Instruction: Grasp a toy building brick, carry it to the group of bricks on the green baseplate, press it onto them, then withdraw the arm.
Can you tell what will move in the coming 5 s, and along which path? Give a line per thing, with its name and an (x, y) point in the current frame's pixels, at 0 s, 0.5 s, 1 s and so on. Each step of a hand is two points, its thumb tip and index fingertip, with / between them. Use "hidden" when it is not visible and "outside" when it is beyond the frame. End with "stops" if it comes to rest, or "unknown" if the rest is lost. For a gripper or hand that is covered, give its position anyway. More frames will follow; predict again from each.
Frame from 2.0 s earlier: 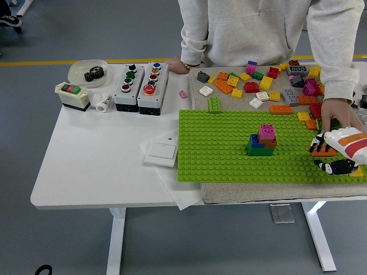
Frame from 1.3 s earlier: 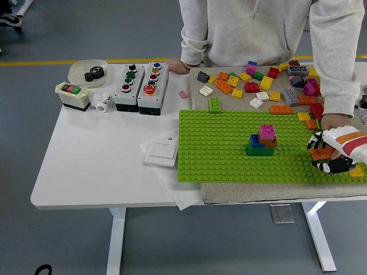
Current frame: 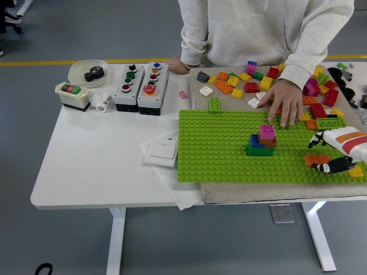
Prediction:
orange 2x4 toy brick: (318, 160) (318, 160) (318, 160) (318, 160) (318, 160) (318, 160) (318, 160) (318, 159) (317, 157) (313, 150) (303, 133)
white and black robot hand: (312, 166)/(309, 147) (314, 166)/(312, 147) (314, 168)/(312, 149) (313, 169)/(310, 150) (313, 169)/(312, 152) (312, 168)/(313, 153) (312, 166)/(314, 153) (311, 164)/(314, 152) (310, 162)/(313, 151) (307, 155)/(310, 143) (298, 140)/(299, 126)

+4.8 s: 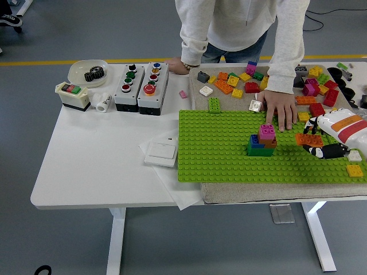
orange 2x4 toy brick: (309, 140) (294, 123) (276, 125) (269, 125) stops
white and black robot hand: (303, 146)/(304, 133) (290, 131)/(290, 116) (271, 132)/(271, 118) (263, 132)/(264, 119) (264, 131)/(266, 118) (266, 132)/(268, 119) stops

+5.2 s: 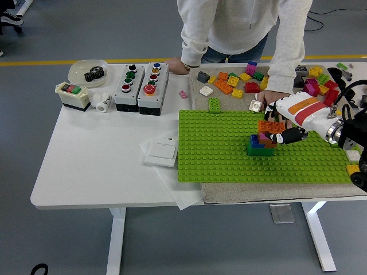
white and black robot hand: (265, 134)/(266, 120) (268, 136)/(267, 119) (267, 132)/(265, 111) (260, 137)/(257, 109) (257, 147)/(257, 126) (260, 148)/(261, 128) (261, 150)/(263, 130) (261, 151)/(263, 134) stops

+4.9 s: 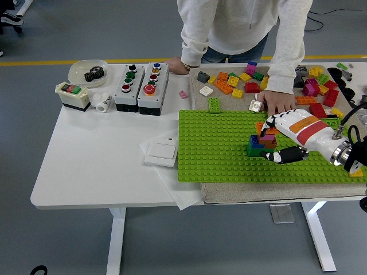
white and black robot hand: (260, 154)/(261, 136) (260, 153)/(261, 136) (260, 152)/(262, 135) (258, 153)/(260, 136) (258, 153)/(259, 135) (258, 154)/(259, 136) (259, 155)/(259, 136) (260, 154)/(260, 136) (260, 152)/(260, 134) (260, 148)/(261, 129) (273, 107)/(276, 85)
human hand on the left: (165, 62)/(162, 68) (165, 62)/(162, 68) (165, 62)/(162, 68) (165, 63)/(162, 67) (169, 67)/(165, 64) (169, 68)/(166, 65) (170, 68)/(166, 65) (169, 66)/(166, 64) (147, 54)/(145, 53) (43, 15)/(46, 18) (57, 51)/(63, 52)
human hand on the right: (259, 107)/(270, 126) (259, 107)/(270, 126) (259, 107)/(270, 126) (259, 107)/(270, 126) (259, 107)/(270, 126) (259, 107)/(270, 125) (261, 103)/(269, 117) (267, 72)/(272, 82) (254, 27)/(259, 30) (167, 28)/(170, 30) outside

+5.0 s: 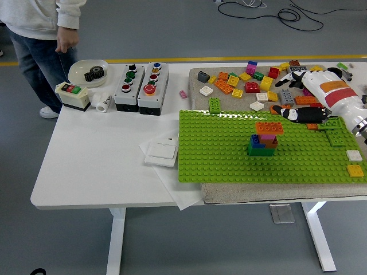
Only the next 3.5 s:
white and black robot hand: (273, 107)/(276, 85) (312, 60)/(326, 31) (349, 45)/(347, 33) (359, 61)/(349, 42) (361, 65)/(347, 46) (362, 65)/(348, 46) stops
human hand on the left: (57, 51)/(63, 52) (2, 37)/(7, 37) outside outside outside outside outside outside

